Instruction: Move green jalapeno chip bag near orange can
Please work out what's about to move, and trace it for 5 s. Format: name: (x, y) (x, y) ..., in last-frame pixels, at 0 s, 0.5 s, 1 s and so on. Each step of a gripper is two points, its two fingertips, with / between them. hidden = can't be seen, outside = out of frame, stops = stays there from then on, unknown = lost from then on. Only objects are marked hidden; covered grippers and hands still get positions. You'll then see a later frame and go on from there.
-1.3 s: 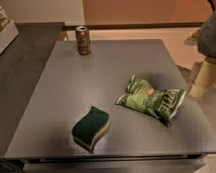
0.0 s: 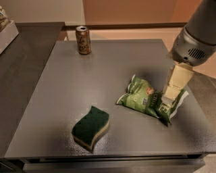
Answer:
green jalapeno chip bag: (152, 99) (152, 99) (152, 99) (152, 99) (152, 100) (152, 100) (151, 96) (145, 77) (136, 59) (124, 48) (117, 46)
robot gripper: (166, 102)/(168, 56) (157, 106)/(163, 65) (152, 113)/(160, 75) (150, 120)/(158, 82) (149, 118)/(155, 92) (150, 111)/(153, 98) (150, 103)/(152, 97) (145, 84)/(147, 78) (136, 67)/(137, 61) (124, 56)/(125, 51) (116, 53)/(118, 48)

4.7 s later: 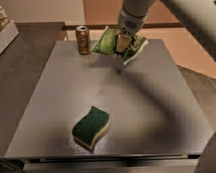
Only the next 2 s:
green jalapeno chip bag: (120, 45) (115, 46) (110, 47) (108, 50) (107, 54)
robot gripper: (119, 52)/(121, 47) (115, 53)/(116, 48) (110, 54)/(111, 49) (108, 56)/(109, 51) (106, 57)/(107, 53)

